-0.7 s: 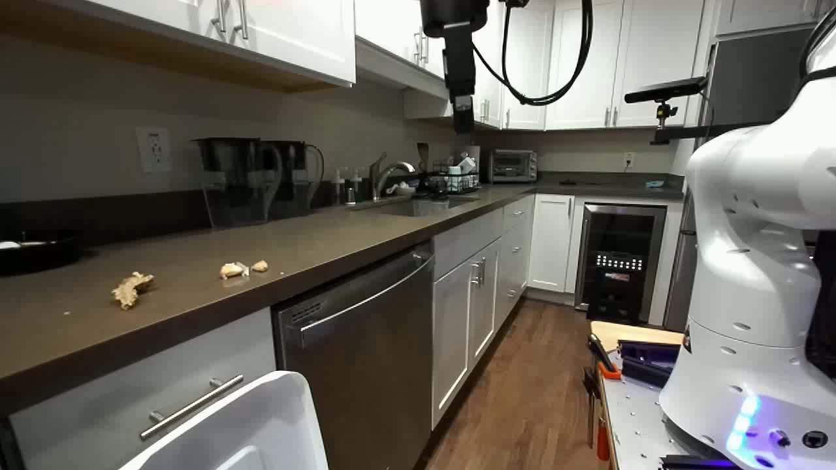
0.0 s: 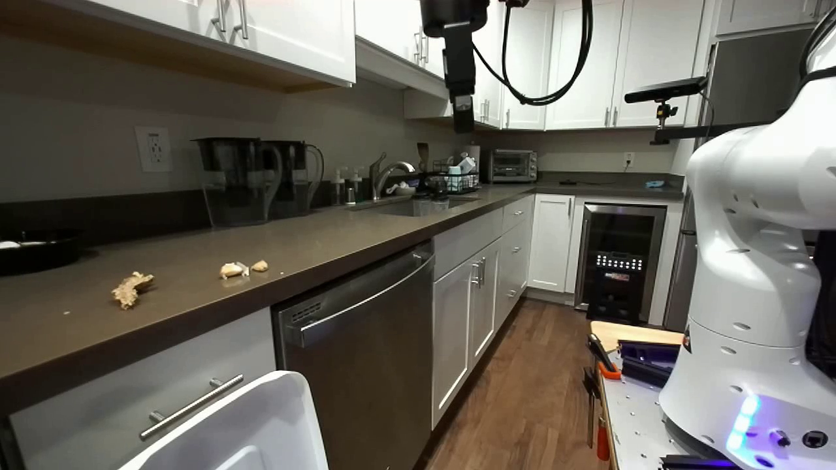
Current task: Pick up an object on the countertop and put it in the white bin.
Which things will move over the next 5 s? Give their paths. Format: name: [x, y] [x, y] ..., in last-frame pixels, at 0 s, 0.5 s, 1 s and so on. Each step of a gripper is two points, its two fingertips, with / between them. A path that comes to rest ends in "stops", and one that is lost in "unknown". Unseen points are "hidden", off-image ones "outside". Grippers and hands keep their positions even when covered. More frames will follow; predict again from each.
gripper: [463, 132]/[464, 133] [432, 171]/[428, 178] [365, 211]/[348, 221] [289, 239]/[260, 251] [261, 240]/[231, 254] [272, 229]/[242, 242] [277, 237]/[247, 251] [277, 252]/[250, 266] [271, 260]/[248, 272] [263, 265]/[250, 271] [279, 260]/[252, 273]

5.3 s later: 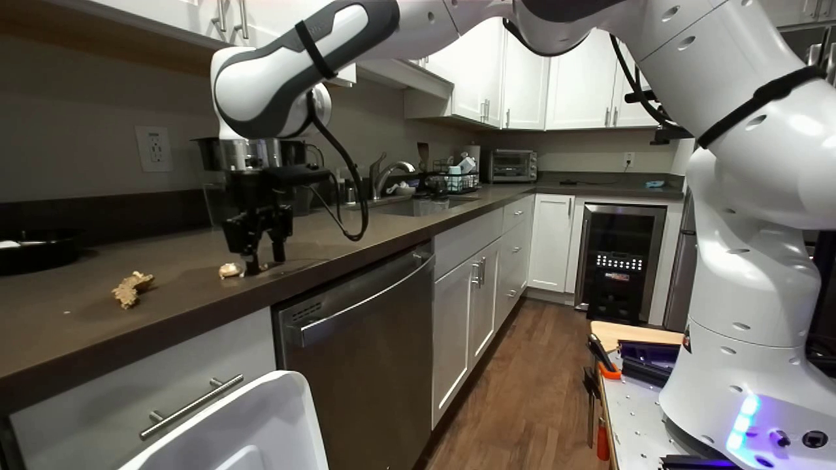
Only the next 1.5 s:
gripper: [280, 261]/[255, 273] [271, 266]/[263, 270] [260, 261]/[252, 265] [260, 230]/[251, 233]

